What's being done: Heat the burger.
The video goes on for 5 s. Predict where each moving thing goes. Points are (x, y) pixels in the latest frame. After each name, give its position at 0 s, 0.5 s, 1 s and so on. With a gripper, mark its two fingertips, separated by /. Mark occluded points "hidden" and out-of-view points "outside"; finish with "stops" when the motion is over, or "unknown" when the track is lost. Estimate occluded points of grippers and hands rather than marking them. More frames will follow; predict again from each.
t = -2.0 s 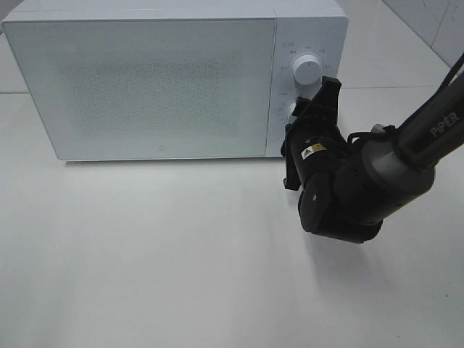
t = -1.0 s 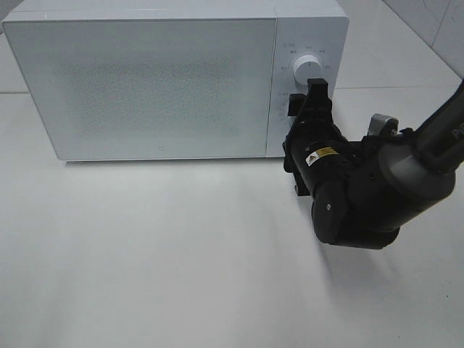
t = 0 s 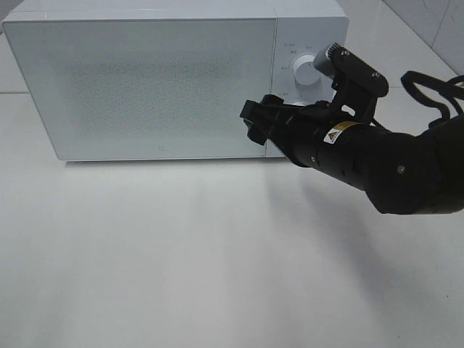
black robot gripper: (252, 133)/(279, 141) (262, 148)/(275, 141) (329, 208)/(336, 197) (411, 258)/(416, 244) (463, 236)/(463, 221) outside outside outside outside outside outside

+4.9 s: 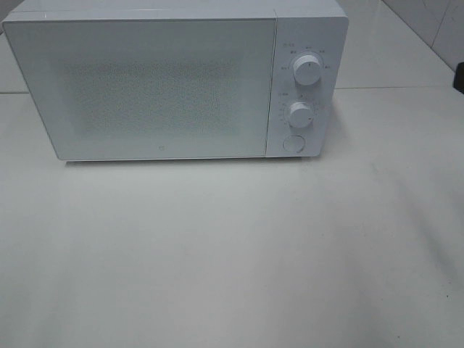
black robot gripper: outside (409, 112)/(420, 102) (350, 134)/(354, 120) (313, 151)/(316, 137) (313, 148)/(321, 148) (326, 142)/(332, 151) (320, 140)/(322, 149) (308, 142)/(309, 149) (297, 143)/(298, 149) stops

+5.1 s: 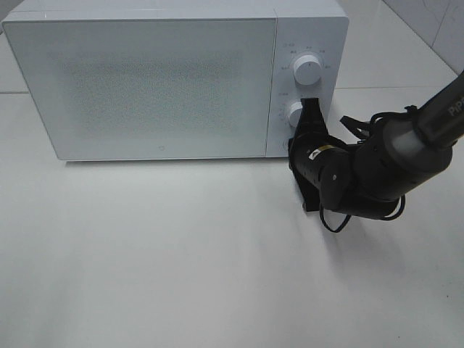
white microwave door: (147, 88) (147, 88) (147, 88) (147, 89) (125, 133) (82, 160) (58, 169) stops
black robot gripper: (294, 142)/(294, 149) (292, 141)/(293, 148) (291, 140)/(291, 147) (289, 138)/(289, 145) (287, 139)/(288, 146) (288, 139)/(288, 145) (287, 142)/(289, 149) (278, 155)/(284, 160) (266, 170)/(275, 167) (266, 159)/(275, 153) (276, 144)/(282, 132)

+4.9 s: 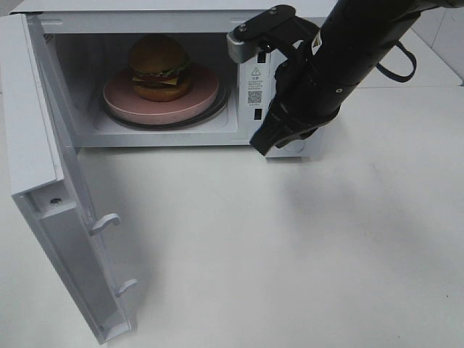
pink plate: (161, 93) (161, 93) (161, 93) (161, 93) (161, 93) (161, 93) (161, 93) (161, 94) (161, 95) (168, 97) (179, 94)
burger: (160, 68) (160, 68) (160, 68) (160, 68) (160, 68) (160, 68) (160, 68) (160, 68) (160, 68) (170, 70) (182, 67)
black robot gripper: (276, 144)/(283, 133) (276, 142)/(277, 125) (278, 146)/(268, 113) (264, 156)/(248, 111) (230, 149)/(216, 103) (208, 146)/(198, 101) (193, 144)/(187, 100) (189, 140)/(185, 100) (186, 136)/(182, 99) (180, 125)/(179, 110) (184, 118)/(183, 111)

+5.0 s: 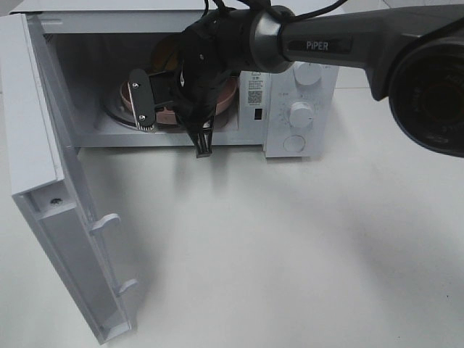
pink plate: (179, 94) (173, 94) (170, 99) (171, 111) (197, 123) (227, 136) (262, 150) (319, 174) (394, 183) (463, 181) (463, 174)
burger: (182, 67) (177, 66) (173, 69) (169, 78) (194, 87) (224, 97) (262, 107) (314, 127) (392, 134) (463, 136) hidden
black robot gripper: (184, 118)/(183, 111) (186, 123)/(185, 115) (191, 133)/(190, 125) (207, 149)/(207, 141) (228, 162)/(228, 154) (257, 180)/(256, 170) (297, 205)/(295, 194) (360, 240)/(353, 225) (431, 262)/(426, 243) outside outside

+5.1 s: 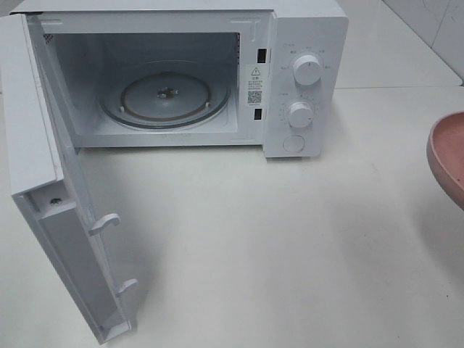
pink plate: (463, 173) hidden hidden (463, 225) (463, 239) (463, 244) stops
black robot gripper: outside (463, 243)/(463, 228) (461, 240)/(461, 228) (450, 245)/(453, 233) (441, 251)/(446, 240) (440, 263)/(449, 240) (447, 270)/(454, 235) (459, 273)/(458, 229) outside outside outside

